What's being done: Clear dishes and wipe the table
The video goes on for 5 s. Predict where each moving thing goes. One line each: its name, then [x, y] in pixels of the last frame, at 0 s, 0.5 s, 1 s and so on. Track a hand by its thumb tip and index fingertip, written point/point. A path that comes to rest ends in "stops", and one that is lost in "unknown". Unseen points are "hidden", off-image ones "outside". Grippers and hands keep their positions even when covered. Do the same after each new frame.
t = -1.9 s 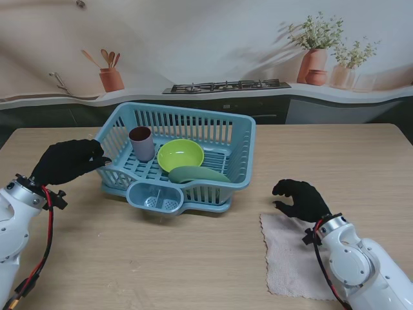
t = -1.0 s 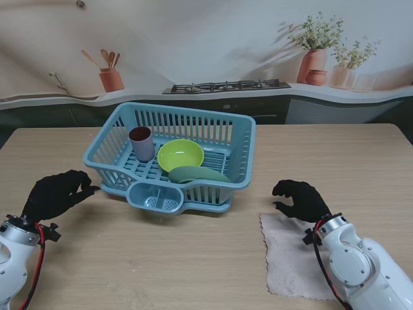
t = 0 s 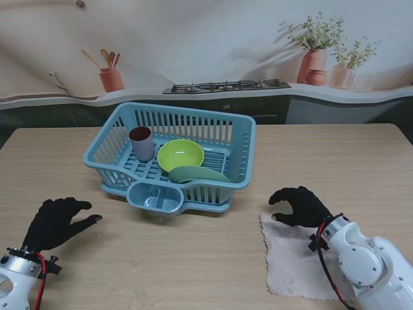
pale pink cloth: [305, 256] [305, 256] [305, 256] [303, 255] [299, 247] [296, 240] [295, 235] [295, 232] [292, 223] [292, 215] [303, 226]
right black-gloved robot hand: [272, 216]/[270, 203] [277, 238]/[272, 218] [281, 253]/[273, 227] [282, 249]/[271, 227] [283, 234]/[272, 219] [283, 227]/[274, 215] [280, 225]/[277, 214] [283, 233]/[279, 215] [283, 225]/[274, 207] [281, 212]/[272, 198] [294, 223]/[286, 210]

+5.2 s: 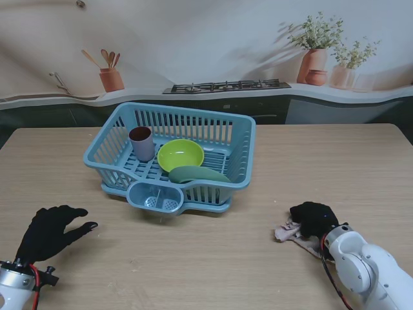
pale pink cloth: [308, 233] [297, 215] [292, 210] [304, 227] [299, 218] [287, 204] [295, 217] [298, 222] [293, 217] [288, 212] [305, 233]
right black-gloved robot hand: [301, 231]/[293, 218] [287, 211]/[280, 198] [284, 207]/[277, 194] [297, 225]/[289, 211] [292, 215]/[284, 202] [280, 200]/[273, 187] [290, 216]/[282, 202] [293, 222]/[285, 207] [288, 216]/[280, 202] [283, 209]/[276, 196] [299, 232]/[291, 218]

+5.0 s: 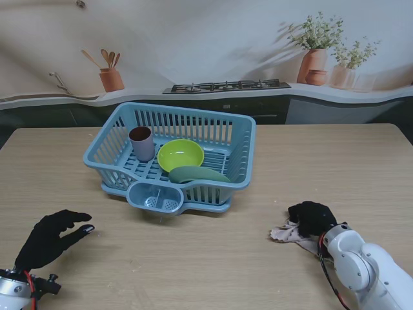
pale pink cloth: [305, 233] [294, 222] [288, 211] [288, 220] [280, 237] [273, 254] [272, 258] [312, 264] [287, 266] [260, 269] [293, 270]
right black-gloved robot hand: [299, 232]/[291, 218] [287, 219]/[279, 205] [281, 209]/[273, 195] [282, 220]/[273, 207] [275, 235]/[265, 222] [268, 249]/[257, 238] [267, 253]/[256, 242] [307, 259]/[292, 247] [282, 260]/[268, 250] [255, 260]/[242, 253] [287, 264]/[273, 254]

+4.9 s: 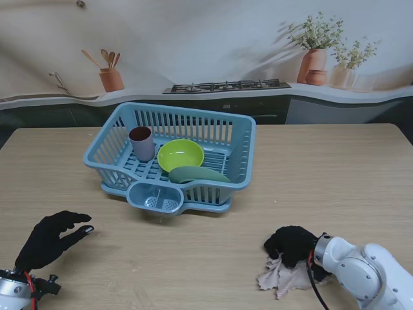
pale pink cloth: [291, 271] [302, 267] [256, 262] [267, 260] [286, 261] [256, 270] [253, 269] [282, 266] [257, 269] [244, 268] [281, 263]
left black-gloved robot hand: [94, 228]/[91, 218] [94, 228]/[91, 218] [93, 228]/[91, 218] [92, 228]/[90, 218] [92, 229]/[90, 219] [89, 235]/[87, 224] [91, 235]/[88, 225] [92, 236]/[89, 225] [91, 238]/[89, 226] stops
right black-gloved robot hand: [286, 264]/[272, 255] [295, 260]/[281, 251] [252, 254]/[240, 247] [262, 253]/[250, 245] [283, 256]/[270, 245] [252, 264]/[239, 253] [250, 263]/[237, 252] [279, 261]/[266, 249] [253, 262]/[239, 252] [240, 260]/[227, 251] [278, 258]/[265, 247]

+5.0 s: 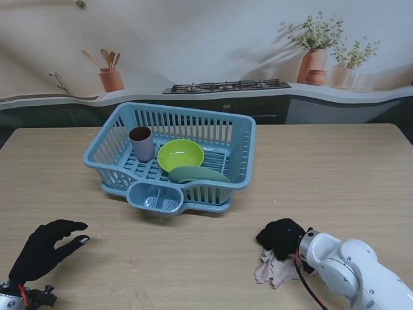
pale pink cloth: [281, 263] [259, 263] [222, 269] [219, 268] [216, 268] [213, 267] stops
left black-gloved robot hand: [89, 238]/[87, 227] [88, 238]/[86, 226] [87, 238]/[85, 226] [88, 238]/[86, 226] [89, 237]/[87, 226] [90, 237]/[88, 226] [90, 237]/[88, 226] [90, 236]/[88, 225] [93, 239]/[90, 228] [103, 244]/[100, 236] [113, 255]/[109, 244]
right black-gloved robot hand: [278, 258]/[265, 247] [256, 257]/[242, 247] [219, 260]/[207, 252] [219, 265]/[207, 251] [220, 270]/[207, 249] [221, 275]/[206, 248] [223, 281]/[187, 243] [232, 266]/[214, 241] [247, 251]/[238, 234] [264, 241]/[259, 227] [272, 235]/[270, 221]

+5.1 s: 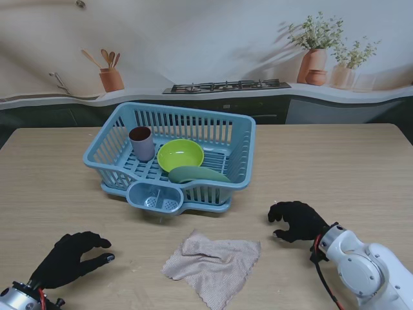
pale pink cloth: [212, 266] [212, 266] [212, 266] [212, 266] [212, 266] [212, 266] [205, 264] [193, 260] [180, 255] [175, 254] [182, 247]
left black-gloved robot hand: [114, 257]/[110, 245] [123, 262]/[123, 249] [137, 262]/[137, 249] [155, 261]/[156, 248] [171, 265]/[173, 250] [185, 267]/[188, 251] [185, 267]/[189, 251] [174, 266]/[179, 250] [164, 265]/[170, 249] [157, 260]/[165, 247] [169, 256]/[176, 245]
right black-gloved robot hand: [274, 234]/[271, 220] [275, 233]/[272, 220] [277, 227]/[275, 214] stops

